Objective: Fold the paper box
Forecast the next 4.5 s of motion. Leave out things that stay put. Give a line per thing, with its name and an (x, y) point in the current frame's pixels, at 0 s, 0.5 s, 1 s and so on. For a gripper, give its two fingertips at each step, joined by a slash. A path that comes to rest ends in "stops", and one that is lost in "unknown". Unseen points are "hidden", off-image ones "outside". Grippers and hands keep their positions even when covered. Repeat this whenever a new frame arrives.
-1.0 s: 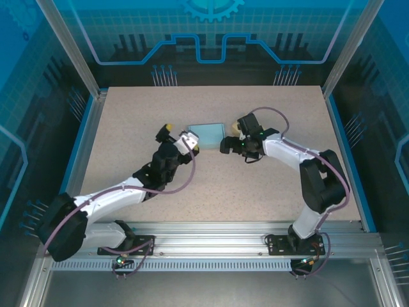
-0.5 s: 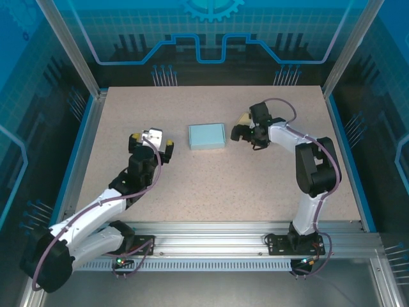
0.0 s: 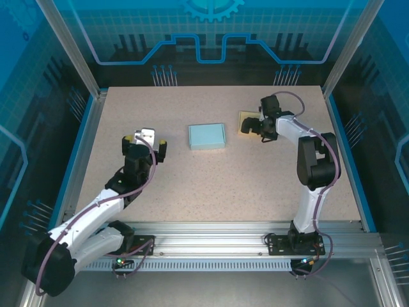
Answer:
robot's left gripper: (133, 137)/(159, 140) (114, 146)/(139, 143) (122, 155)/(146, 153) (136, 149)/(158, 151) (133, 140)/(154, 141) stops
robot's right gripper: (246, 130)/(265, 134) (262, 133)/(284, 135) (268, 144)/(291, 142) (271, 142)/(295, 139) (268, 141)/(291, 138) (262, 146)/(283, 142) (264, 143)/(285, 140) stops

